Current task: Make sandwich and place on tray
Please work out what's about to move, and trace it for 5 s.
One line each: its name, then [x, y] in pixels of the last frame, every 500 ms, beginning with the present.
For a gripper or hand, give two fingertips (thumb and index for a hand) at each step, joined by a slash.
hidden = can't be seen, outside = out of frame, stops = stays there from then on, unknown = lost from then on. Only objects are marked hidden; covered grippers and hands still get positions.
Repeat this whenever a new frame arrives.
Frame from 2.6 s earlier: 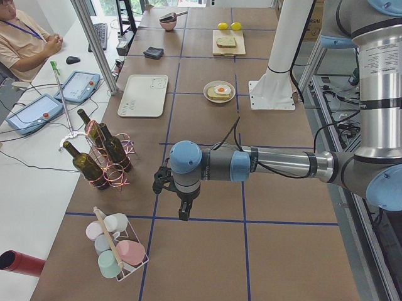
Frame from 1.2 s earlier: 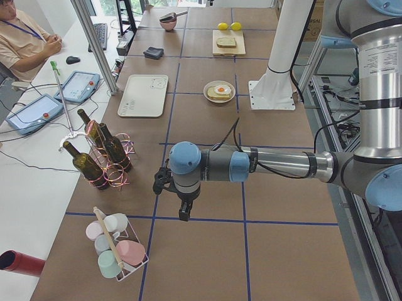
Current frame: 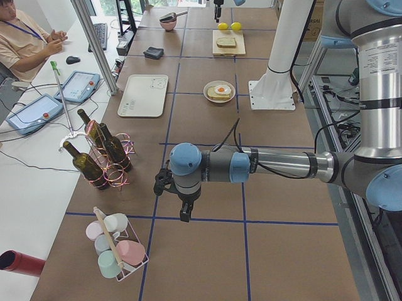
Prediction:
plain bread slice: [226, 42] [226, 42] [226, 42] [226, 42] [226, 43] [226, 43] [226, 43] [226, 43] [227, 43] [221, 45] [211, 49]
hand on the right: [54, 30]/[66, 34] [57, 34]/[66, 39] [59, 34]/[66, 40] [60, 33]/[66, 39] [61, 31]/[65, 37] [59, 31]/[64, 36] [56, 31]/[63, 35] [56, 32]/[62, 37] [57, 35]/[63, 40] stops
robot's right gripper: [219, 29]/[218, 25] [222, 37]/[221, 34] [223, 40]/[222, 37] [224, 41]/[223, 38] [224, 41]/[223, 40] [224, 41]/[224, 40] [224, 41]/[224, 41] [224, 41]/[224, 41] [226, 39]/[225, 39] [221, 37]/[221, 37] [210, 44]/[210, 44]

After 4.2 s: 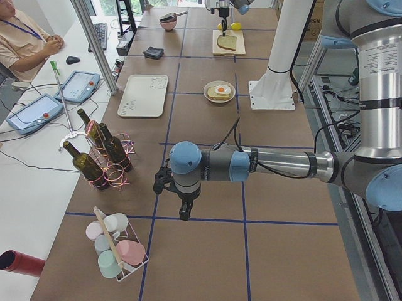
plain bread slice: [227, 43] [217, 47] [210, 56] [215, 71] [218, 84] [218, 86] stops
robot's right gripper: [225, 38]/[225, 38] [217, 38]/[217, 38] [208, 51]/[208, 51] [211, 71]/[211, 71] [217, 81]/[217, 81] [217, 83]/[217, 83] [215, 84]/[215, 84] [214, 83]/[212, 82] [205, 72]/[204, 68] [193, 56]/[191, 50] [192, 29]/[188, 23]

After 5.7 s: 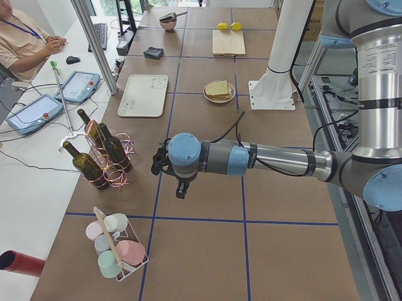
plain bread slice: [217, 88] [217, 88] [217, 88] [217, 88] [217, 88] [217, 88] [217, 88] [217, 88] [217, 88] [213, 87] [209, 86]
round white plate: [219, 92] [219, 92] [219, 92] [219, 92] [219, 92] [219, 92] [219, 92] [219, 92] [219, 92] [215, 90] [211, 89]
bread slice with fried egg: [219, 92] [219, 92] [219, 92] [219, 92] [219, 92] [219, 92] [219, 92] [219, 92] [219, 92] [215, 91] [211, 89]
robot's left gripper: [181, 189]/[188, 167] [161, 176]/[171, 156] [161, 152]/[173, 137] [191, 124]/[196, 109] [214, 104]/[215, 89] [216, 106]/[216, 94] [217, 105]/[217, 100] [217, 106]/[217, 101] [221, 105]/[221, 102] [221, 103]/[221, 102] [219, 101]/[219, 100]

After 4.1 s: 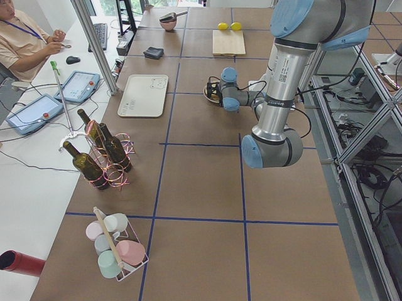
plain bread slice: [217, 88] [213, 87] [208, 86] [197, 84] [171, 82] [150, 83] [143, 87] stops
round white plate: [219, 92] [215, 90] [210, 88] [200, 87] [173, 84] [153, 85] [146, 90] stops
bread slice with fried egg: [219, 92] [215, 91] [210, 89] [199, 87] [173, 85] [152, 86] [145, 90] stops
robot's left gripper: [221, 105]/[221, 102] [221, 103]/[221, 102] [217, 100]/[217, 100] [199, 97]/[199, 96] [173, 96]/[173, 95] [155, 94]/[155, 94] [149, 100]/[149, 99] [146, 103]/[146, 98] [143, 101]/[146, 89] [152, 105]/[157, 92] [153, 127]/[162, 114]

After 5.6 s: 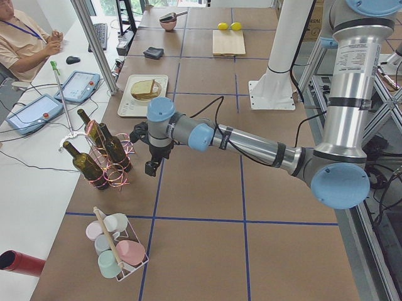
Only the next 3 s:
hand on the left: [57, 40]/[61, 43] [54, 38]/[58, 41] [50, 35]/[54, 39] [39, 30]/[40, 31] [28, 25]/[26, 23] [21, 20]/[20, 18] [23, 19]/[24, 16]
hand on the right: [54, 31]/[62, 36] [54, 33]/[59, 39] [53, 35]/[57, 43] stops
robot's left gripper: [157, 185]/[169, 168] [183, 223]/[191, 201] [194, 232]/[200, 209] [194, 228]/[200, 205] stops

